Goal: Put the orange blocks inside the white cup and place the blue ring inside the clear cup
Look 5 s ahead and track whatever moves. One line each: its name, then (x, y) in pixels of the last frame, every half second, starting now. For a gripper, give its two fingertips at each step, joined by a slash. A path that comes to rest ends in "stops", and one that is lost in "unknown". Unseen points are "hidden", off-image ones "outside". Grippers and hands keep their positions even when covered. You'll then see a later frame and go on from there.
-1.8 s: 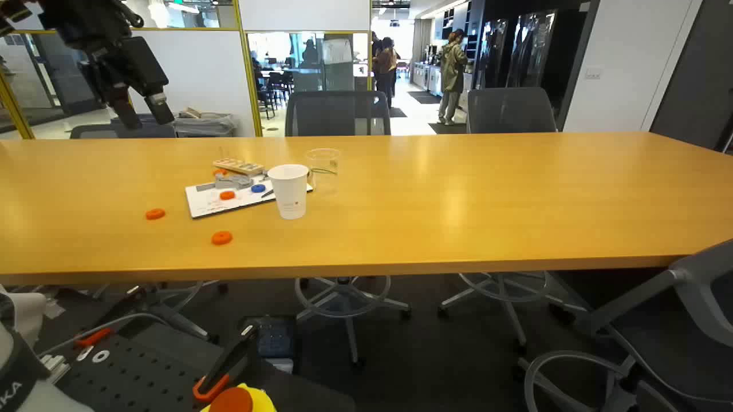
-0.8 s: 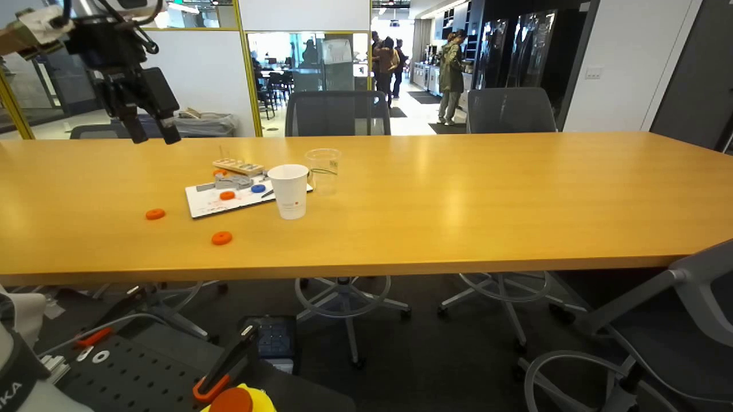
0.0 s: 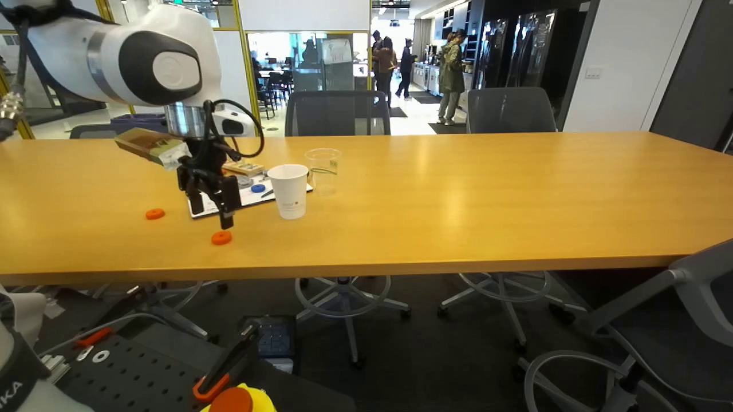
orange round block: (222, 238) (222, 238) (222, 238) (222, 238) (222, 238) (222, 238) (222, 238) (222, 238) (222, 236) (222, 223) (221, 211)
gripper: (227, 227)/(199, 214) (231, 243)/(203, 228) (237, 242)/(207, 231) (246, 243)/(216, 233) (245, 242)/(216, 232) (237, 243)/(209, 231) (240, 245)/(212, 234) (235, 247)/(207, 235) (237, 244)/(209, 232) (231, 243)/(215, 236) (227, 240)/(215, 235)

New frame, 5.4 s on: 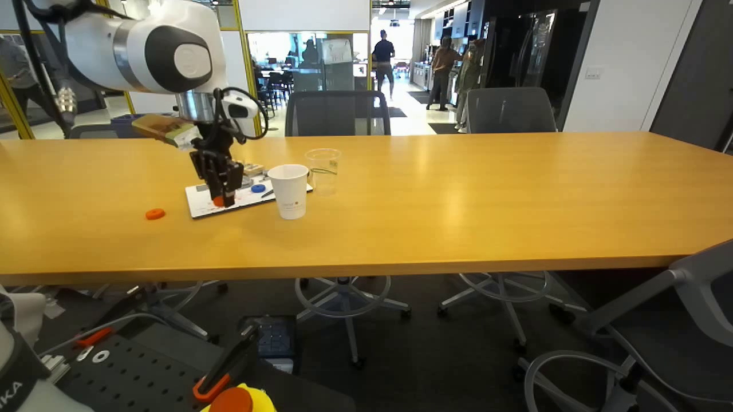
orange round block: (221, 200) (257, 154) (274, 153) (284, 165) hidden hidden hidden hidden hidden hidden hidden
gripper: (229, 205)/(218, 200) (265, 157)/(254, 153) (281, 157)/(271, 155) (291, 170)/(282, 167) (299, 170)/(287, 167) (293, 155)/(272, 150) (246, 155)/(228, 146) (244, 182)/(237, 170) (263, 191)/(261, 178) (259, 190)/(259, 178) (257, 192)/(257, 180)

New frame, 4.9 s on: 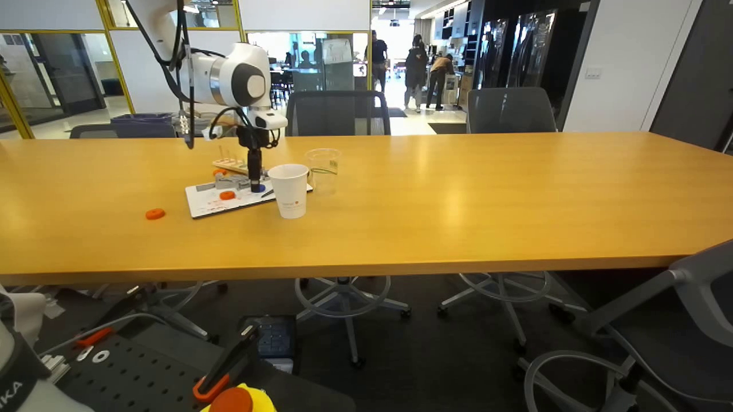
blue ring: (258, 189) (258, 189) (258, 187) (261, 179) (274, 153) (291, 149) (309, 146) (322, 158) (326, 190) stops
gripper: (257, 192)/(257, 180) (258, 192)/(258, 181) (258, 192)/(258, 186) (259, 186)/(259, 180) (273, 154)/(273, 148) (303, 143)/(301, 138) (320, 146)/(318, 141) (321, 148)/(319, 141) (307, 144)/(303, 133) (242, 157)/(232, 147) (216, 190)/(201, 181)

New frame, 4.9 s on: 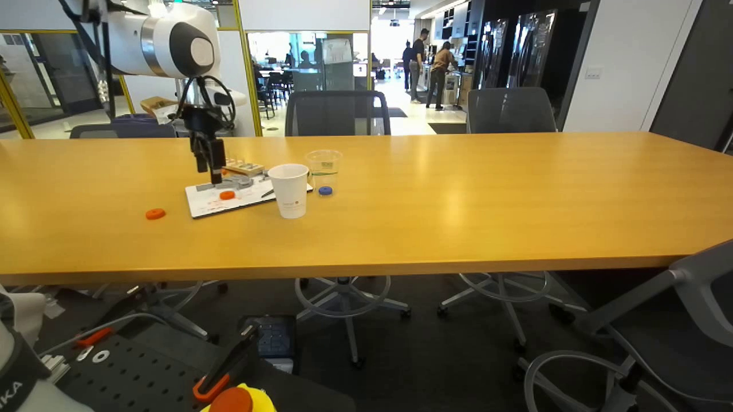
orange round block: (227, 196) (227, 196) (227, 196) (227, 196) (227, 196) (227, 195) (233, 191) (256, 161) (271, 153) hidden hidden
gripper: (217, 183)/(204, 173) (221, 203)/(203, 193) (231, 202)/(211, 193) (230, 197)/(210, 189) (232, 197)/(213, 188) (232, 201)/(219, 195) (235, 198)/(226, 194) (258, 164)/(250, 161) (274, 156)/(267, 153) (280, 164)/(274, 161) (287, 172)/(278, 168)

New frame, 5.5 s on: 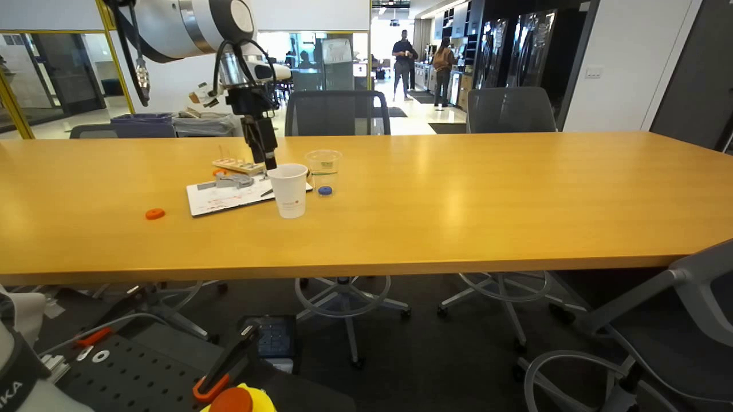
gripper: (273, 169)/(261, 163) (201, 181)/(188, 173) (180, 210)/(162, 200) (183, 219)/(161, 209) (181, 215)/(157, 205) (169, 218)/(142, 209) (163, 220)/(134, 213) (168, 215)/(138, 211) (169, 211)/(140, 207) (169, 212)/(140, 206) (170, 213)/(148, 208)

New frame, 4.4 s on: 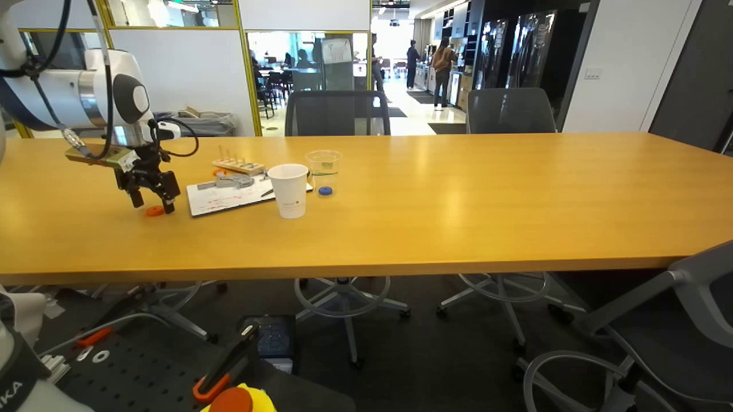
orange round block: (155, 212) (155, 212) (160, 212) (174, 205) (206, 176) (246, 161) (279, 151) (286, 149) (290, 155) hidden hidden
gripper: (170, 211)/(140, 206) (170, 213)/(144, 207) (173, 210)/(162, 207) (186, 208)/(176, 205) (219, 174)/(210, 171) (264, 154)/(257, 151) (292, 151)/(285, 148) (299, 149)/(292, 147) (304, 155)/(297, 153) (307, 165)/(296, 161) (300, 158)/(282, 152)

